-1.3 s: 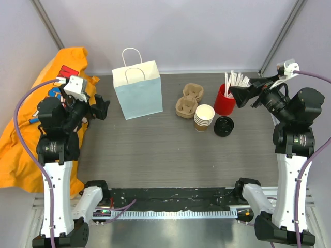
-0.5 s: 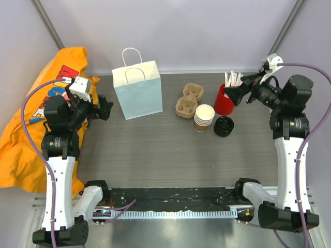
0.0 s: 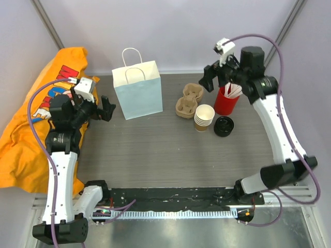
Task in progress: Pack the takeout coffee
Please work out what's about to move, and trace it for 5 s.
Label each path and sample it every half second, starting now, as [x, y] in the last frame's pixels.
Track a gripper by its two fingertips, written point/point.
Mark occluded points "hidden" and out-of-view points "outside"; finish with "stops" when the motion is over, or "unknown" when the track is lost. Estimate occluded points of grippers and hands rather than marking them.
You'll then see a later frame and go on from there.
robot's left gripper: [95, 98]/[115, 104] [96, 102]/[115, 107] [96, 103]/[114, 108] [97, 104]/[115, 109] stops
robot's right gripper: [200, 82]/[215, 70] [192, 85]/[202, 74] [185, 97]/[192, 86] [187, 105]/[192, 94] [189, 103]/[191, 99] [189, 102]/[190, 98] [188, 92]/[190, 88] [188, 101]/[190, 97] stops

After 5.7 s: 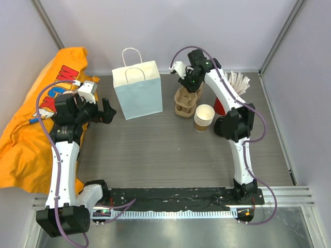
light blue paper bag: [138, 90] [138, 90] [138, 90] [138, 90] [138, 90] [138, 90] [141, 90] [140, 92] [145, 108] [138, 114] [135, 113]
brown pulp cup carrier: [189, 90] [190, 84] [192, 87] [194, 93] [194, 94] [194, 92] [194, 84] [193, 76] [187, 68] [171, 72] [165, 75]
robot's left gripper: [98, 107]/[115, 111] [86, 81]/[106, 84] [98, 65]/[115, 70] [110, 48]/[122, 54] [120, 48]/[128, 53] [127, 52]/[128, 53] [129, 54]/[129, 54] [131, 59]/[131, 59] [138, 75]/[139, 75] [135, 93]/[135, 93] [124, 88]/[125, 88]
robot's right gripper: [189, 91]/[191, 88] [191, 81]/[194, 78] [196, 87]/[198, 83] [198, 94]/[200, 90] [197, 94]/[199, 90] [196, 94]/[199, 90] [197, 88]/[200, 84] [197, 78]/[200, 73] [191, 70]/[194, 65] [172, 74]/[174, 69] [167, 77]/[169, 72]

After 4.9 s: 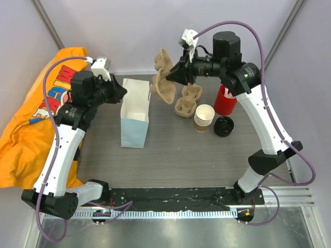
light blue paper bag: [136, 113] [135, 113] [159, 116] [171, 125] [172, 132] stops
brown pulp cup carrier: [163, 76] [175, 68] [187, 58] [189, 61] [180, 74] [172, 87] [174, 97] [176, 106] [174, 110] [174, 113] [172, 112]
robot's left gripper: [125, 90]/[126, 90] [131, 78]/[131, 78] [152, 77]/[152, 77] [159, 106]/[160, 106] [154, 104]/[158, 105] [151, 98]/[156, 99] [151, 96]/[155, 97] [150, 93]/[155, 94] [150, 93]/[154, 94] stops
robot's right gripper: [167, 77]/[169, 73] [178, 69]/[181, 65] [193, 58]/[197, 53] [194, 65]/[197, 60] [184, 67]/[187, 63] [177, 89]/[178, 86] [177, 100]/[178, 97] [179, 106]/[181, 103] [178, 109]/[180, 106] [178, 113]/[179, 111] [177, 111]/[178, 109]

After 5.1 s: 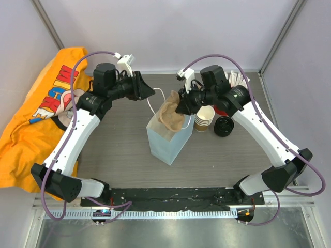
light blue paper bag: [170, 130] [170, 130] [171, 130] [171, 130] [170, 129] [167, 126] [163, 123] [157, 121] [149, 117] [147, 114] [157, 115]
brown pulp cup carrier: [172, 112] [172, 112] [173, 112] [173, 111] [173, 112] [175, 114] [174, 116] [171, 114] [165, 112] [161, 109] [163, 108]
robot's left gripper: [150, 91]/[155, 91] [150, 90]/[154, 90] [151, 88]/[155, 88] [153, 90]/[157, 91] [156, 94]/[156, 94] [165, 93]/[165, 93] [165, 94]/[165, 94] [157, 93]/[158, 93] [153, 95]/[153, 95] [155, 92]/[155, 92] [160, 88]/[161, 88]
robot's right gripper: [177, 110]/[179, 108] [178, 106]/[179, 103] [178, 109]/[179, 107] [178, 109]/[179, 107] [178, 109]/[179, 107] [179, 111]/[181, 108] [179, 113]/[181, 111] [174, 114]/[175, 112] [170, 106]/[171, 104] [166, 105]/[167, 103] [169, 103]/[171, 101]

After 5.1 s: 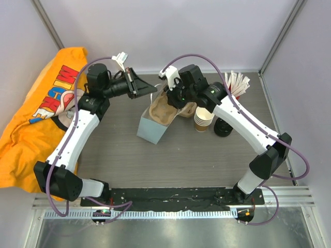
light blue paper bag: [160, 116] [159, 118] [156, 115] [154, 114] [153, 113] [152, 111] stops
brown pulp cup carrier: [164, 107] [162, 111] [158, 109] [155, 107] [154, 109] [154, 114] [154, 117] stops
robot's left gripper: [156, 89]/[157, 88] [148, 87]/[149, 86] [135, 87]/[137, 86] [130, 87]/[133, 86] [128, 89]/[130, 87] [127, 89]/[130, 87] [127, 89]/[130, 87] [127, 89]/[130, 87] [127, 89]/[130, 87] [128, 81]/[132, 80] [130, 81]/[134, 79]
robot's right gripper: [169, 103]/[171, 101] [166, 107]/[167, 105] [162, 104]/[164, 101] [159, 103]/[161, 100] [156, 106]/[162, 98] [152, 107]/[161, 94] [151, 107]/[160, 92] [152, 101]/[162, 85] [161, 86]/[174, 67] [167, 92]/[178, 85] [160, 93]/[166, 87]

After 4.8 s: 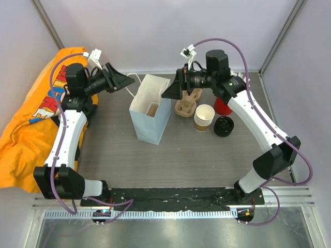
robot's left gripper: [129, 81]/[134, 79] [131, 79]/[135, 77] [128, 71]/[132, 71] [123, 77]/[129, 78] [127, 82]/[132, 83] [132, 80]/[133, 80] [132, 69]/[132, 69] [139, 92]/[139, 92] [135, 69]/[135, 69] [137, 85]/[138, 85] [137, 87]/[138, 87]
robot's right gripper: [162, 95]/[169, 89] [159, 92]/[164, 88] [157, 95]/[162, 91] [155, 96]/[160, 92] [154, 94]/[158, 91] [155, 93]/[156, 93] [156, 81]/[156, 80] [161, 104]/[162, 104] [159, 85]/[160, 84] [161, 97]/[161, 97] [161, 98]/[161, 98]

